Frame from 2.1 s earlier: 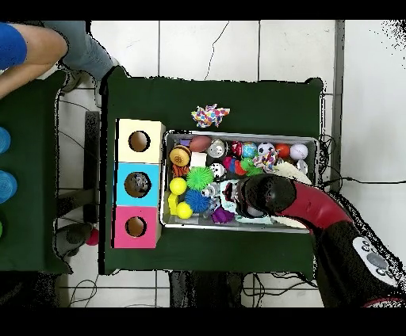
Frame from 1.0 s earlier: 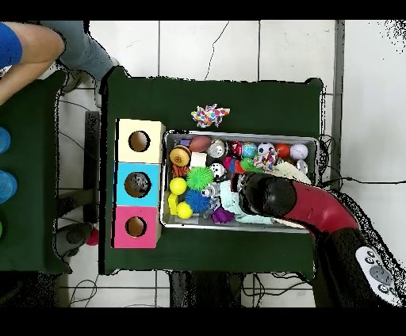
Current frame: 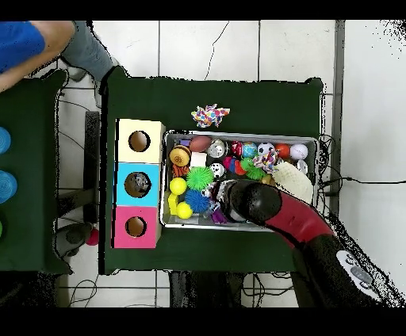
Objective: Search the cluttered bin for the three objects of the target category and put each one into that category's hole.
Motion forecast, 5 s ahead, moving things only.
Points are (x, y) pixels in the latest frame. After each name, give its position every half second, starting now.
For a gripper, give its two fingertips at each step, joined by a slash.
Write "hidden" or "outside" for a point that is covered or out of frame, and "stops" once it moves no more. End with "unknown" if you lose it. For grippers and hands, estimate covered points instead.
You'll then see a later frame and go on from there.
gripper: (217, 191)/(228, 195) (207, 197)/(218, 201) (211, 206)/(222, 210) (216, 212)/(227, 215) (215, 214)/(227, 217) (218, 216)/(229, 220) (217, 217)/(228, 221) (218, 214)/(228, 218) (215, 209)/(226, 214) (212, 207)/(223, 211) (212, 206)/(222, 211)

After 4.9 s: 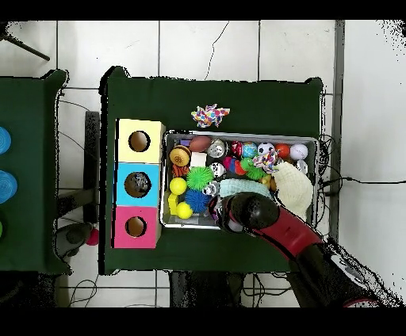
small silver-grey object: (214, 212) (214, 212) hidden hidden hidden (214, 211) (211, 208) (191, 198) (170, 196) (147, 196) (138, 192)
gripper: (212, 206)/(222, 211) (212, 204)/(222, 209) (211, 201)/(221, 205) (215, 203)/(216, 204) (216, 202)/(218, 203) (220, 205)/(221, 206) (219, 202)/(220, 202) (193, 190)/(194, 191) (170, 189)/(172, 190) (146, 195)/(147, 196) (139, 188)/(141, 189)

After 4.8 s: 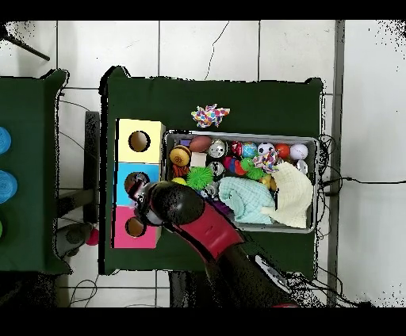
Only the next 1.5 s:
small silver-grey object: (138, 197) (138, 188) stops
gripper: (141, 193)/(143, 194) (141, 187)/(143, 187) (140, 182)/(152, 188) (144, 182)/(155, 188)

